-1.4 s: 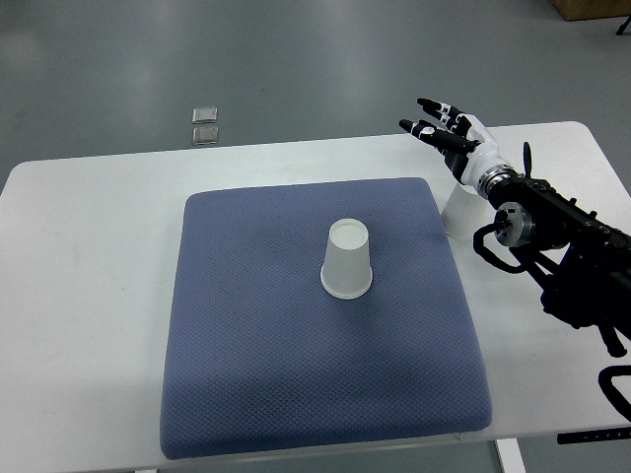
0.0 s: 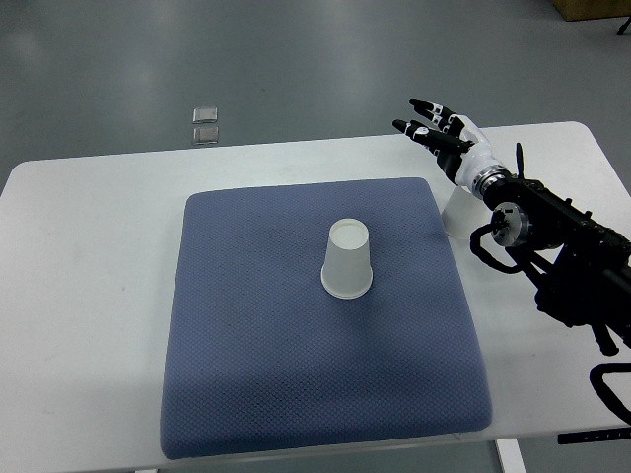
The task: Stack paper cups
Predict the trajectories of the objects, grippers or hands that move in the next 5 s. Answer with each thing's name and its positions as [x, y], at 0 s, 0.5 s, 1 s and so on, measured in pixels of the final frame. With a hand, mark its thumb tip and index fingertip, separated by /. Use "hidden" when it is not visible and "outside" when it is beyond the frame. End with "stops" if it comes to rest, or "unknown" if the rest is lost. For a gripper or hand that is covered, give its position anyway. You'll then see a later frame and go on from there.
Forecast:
white paper cup: [466, 206] [466, 206] [466, 206] [466, 206] [466, 206] [467, 205] [467, 203] [466, 193] [461, 147] [411, 140] [362, 181]
robot hand: [409, 132]/[410, 101] [420, 128]/[420, 93] [417, 153]/[417, 112] [426, 189]/[418, 147] [450, 205]/[433, 166] [470, 210]/[450, 175] [474, 209]/[454, 175] [469, 194]/[453, 166] [466, 148]/[451, 117] [422, 138]/[397, 107] [377, 178]/[343, 149]

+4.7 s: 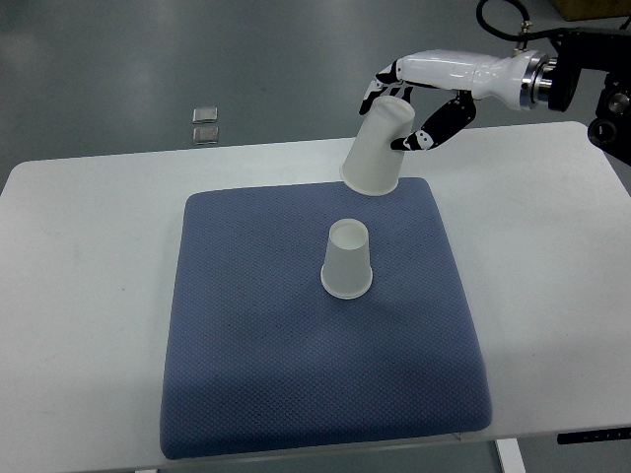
white paper cup: [378, 148] [352, 204] [358, 204] [358, 209] [350, 220] [342, 234] [341, 258] stops
robot hand: [391, 145]/[361, 113] [367, 201]/[331, 173] [371, 203]/[336, 176] [371, 208]/[336, 182] [363, 218]/[329, 192] [357, 228]/[322, 201] [370, 217]/[331, 182] [385, 153]/[361, 110] [419, 146]/[410, 112] [450, 142]/[456, 115] [456, 148]/[463, 122]

